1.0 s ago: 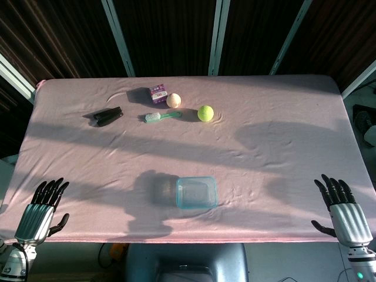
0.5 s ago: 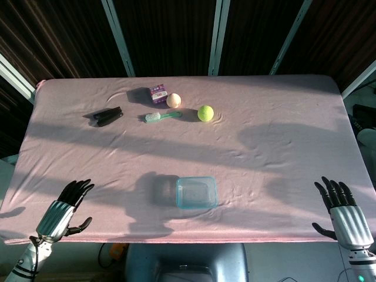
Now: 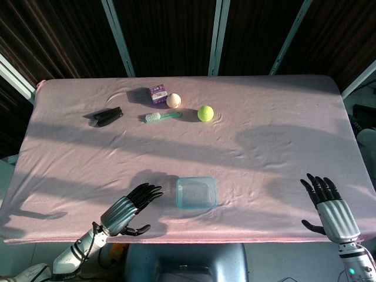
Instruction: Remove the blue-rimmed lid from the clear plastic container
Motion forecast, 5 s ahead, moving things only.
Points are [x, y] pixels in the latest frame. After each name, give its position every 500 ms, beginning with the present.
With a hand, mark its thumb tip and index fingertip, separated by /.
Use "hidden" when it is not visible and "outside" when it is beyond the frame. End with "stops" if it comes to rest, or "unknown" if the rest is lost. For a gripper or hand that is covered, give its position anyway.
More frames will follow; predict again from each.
blue-rimmed lid: [197, 193] [197, 191] [196, 187] [197, 186] [197, 184] [200, 187] [202, 191] [199, 192] [197, 192] stops
clear plastic container: [196, 193] [196, 192] [196, 189] [197, 187] [197, 186] [199, 189] [201, 192] [199, 193] [197, 193] stops
left robot hand: [150, 226]/[163, 193] [181, 213]/[195, 184] [189, 204]/[204, 178] [187, 201]/[201, 173] [187, 199]/[201, 170] [189, 202]/[203, 172] [191, 205]/[205, 176] [188, 205]/[202, 176] stops
right robot hand: [303, 221]/[301, 180] [304, 217]/[302, 175] [305, 216]/[304, 173] [306, 216]/[305, 173] [301, 216]/[296, 175] [267, 212]/[255, 175] [231, 216]/[215, 189] [219, 211]/[213, 199] [213, 212]/[208, 202] [211, 211]/[208, 203] [211, 209]/[208, 202]

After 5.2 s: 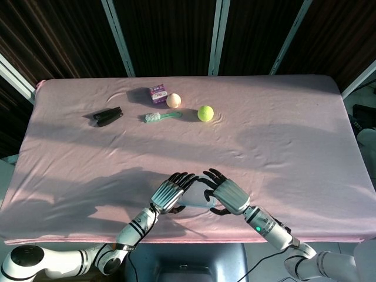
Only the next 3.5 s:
blue-rimmed lid: [195, 192] [196, 190] [196, 190] [197, 192] [201, 187] [222, 172] [233, 171] [234, 175]
clear plastic container: [195, 193] [195, 192] [196, 195] [199, 198] [203, 201] stops
left robot hand: [185, 206]/[199, 177] [184, 206]/[198, 178] [183, 208]/[198, 182] [182, 208]/[198, 183] [178, 203]/[194, 179] [157, 195]/[171, 169] [133, 190]/[143, 162] [97, 199]/[102, 168]
right robot hand: [210, 209]/[209, 201] [210, 205]/[208, 197] [207, 199]/[205, 192] [206, 197]/[205, 194] [211, 190]/[211, 189] [231, 177]/[230, 174] [239, 184]/[228, 165] [262, 201]/[249, 167]

